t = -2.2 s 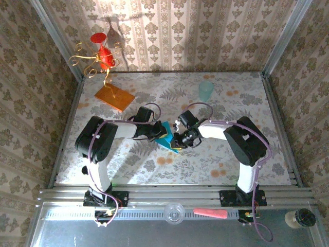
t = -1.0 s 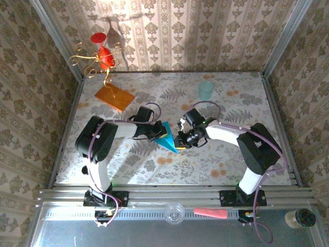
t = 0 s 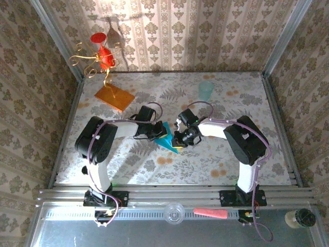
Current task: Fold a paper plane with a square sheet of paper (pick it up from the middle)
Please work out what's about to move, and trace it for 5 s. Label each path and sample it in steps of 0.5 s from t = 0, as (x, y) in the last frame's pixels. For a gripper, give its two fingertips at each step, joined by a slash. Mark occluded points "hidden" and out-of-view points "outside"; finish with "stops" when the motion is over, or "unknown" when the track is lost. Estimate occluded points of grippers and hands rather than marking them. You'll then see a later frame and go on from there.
robot's left gripper: (166, 134)/(167, 134) (168, 135)/(169, 135) (170, 139)/(170, 139) (168, 140)/(169, 140) (166, 139)/(167, 139) (160, 134)/(161, 134) (151, 128)/(151, 128) (154, 125)/(155, 124) (168, 135)/(169, 134) (160, 129)/(160, 129) (153, 125)/(153, 124)

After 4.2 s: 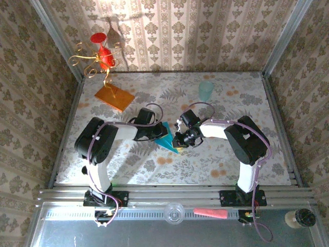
robot's left gripper: (167, 133)/(167, 133) (154, 126)/(155, 125) (149, 123)/(150, 122) (162, 126)/(163, 125) (166, 132)/(166, 132) (166, 132)/(167, 132) (166, 132)/(166, 132) (166, 132)/(167, 131) (145, 123)/(151, 119) (136, 132)/(145, 125) (136, 135)/(147, 127)
robot's right gripper: (175, 147)/(177, 147) (175, 148)/(177, 148) (175, 147)/(177, 148) (175, 147)/(177, 147) (174, 147)/(177, 147) (171, 144)/(172, 144) (174, 149)/(175, 149) (178, 151)/(181, 152) (174, 135)/(180, 136) (172, 138)/(175, 139) (173, 139)/(174, 139)

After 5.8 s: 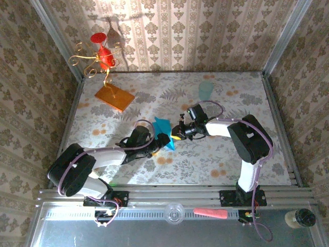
blue folded paper: (163, 133) (166, 133) (168, 134) (170, 135) (169, 133) (163, 121) (153, 110) hidden (160, 125) (161, 126) (163, 127)
robot's left gripper: (159, 149)/(170, 141) (167, 146)/(174, 140) (169, 142)/(173, 138) (170, 144)/(174, 140) (172, 144)/(172, 143) (165, 135)/(165, 134) (146, 117)/(147, 117) (149, 122)/(149, 122) (156, 132)/(159, 134) (156, 129)/(163, 132) (161, 130)/(167, 129)
robot's right gripper: (171, 135)/(172, 135) (173, 136)/(174, 136) (174, 137)/(175, 138) (177, 138)/(177, 139) (177, 138)/(178, 140) (186, 127)/(192, 133) (191, 124)/(197, 129) (197, 121)/(204, 127) (200, 123)/(206, 129) stops

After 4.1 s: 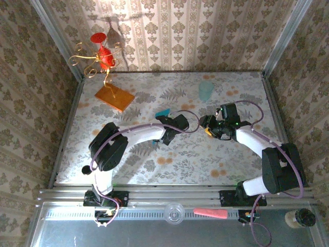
blue folded paper: (160, 125) (162, 126) (163, 127) (164, 128) (165, 129) (168, 130) (169, 131) (169, 131) (169, 131) (169, 131) (174, 131)
robot's left gripper: (156, 132)/(160, 135) (155, 129)/(163, 131) (160, 130)/(165, 129) (157, 129)/(163, 128) (158, 130)/(162, 129) (162, 133)/(166, 131) (162, 133)/(165, 132) (162, 133)/(164, 132) (162, 133)/(164, 132) (157, 126)/(164, 123) (157, 135)/(173, 137)
robot's right gripper: (200, 123)/(206, 129) (200, 123)/(206, 129) (199, 124)/(206, 129) (196, 124)/(204, 129) (186, 127)/(193, 132) (178, 132)/(184, 136) (178, 133)/(181, 135) (174, 132)/(177, 134) (174, 133)/(176, 134) (176, 135)/(177, 135) (182, 135)/(182, 135)

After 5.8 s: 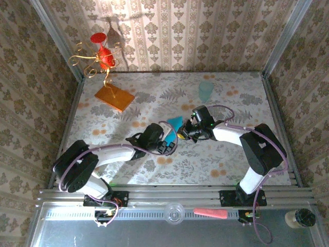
robot's left gripper: (160, 134)/(174, 144) (168, 138)/(174, 146) (170, 138)/(175, 143) (170, 139)/(174, 143) stops
robot's right gripper: (178, 133)/(178, 134) (178, 134)/(178, 135) (177, 134)/(178, 135) (177, 134)/(178, 135) (180, 128)/(185, 134) (184, 128)/(190, 134) (184, 128)/(193, 133) (178, 131)/(188, 134) (176, 132)/(187, 133) stops

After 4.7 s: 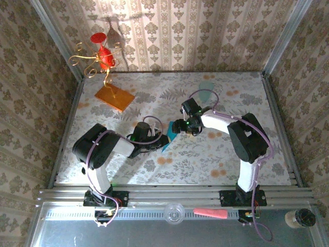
robot's right gripper: (175, 131)/(187, 130) (175, 131)/(187, 130) (176, 131)/(188, 131) (176, 131)/(188, 130) (176, 131)/(188, 131) (176, 131)/(188, 131) (176, 131)/(188, 130) (177, 130)/(184, 131) (171, 132)/(173, 132) stops

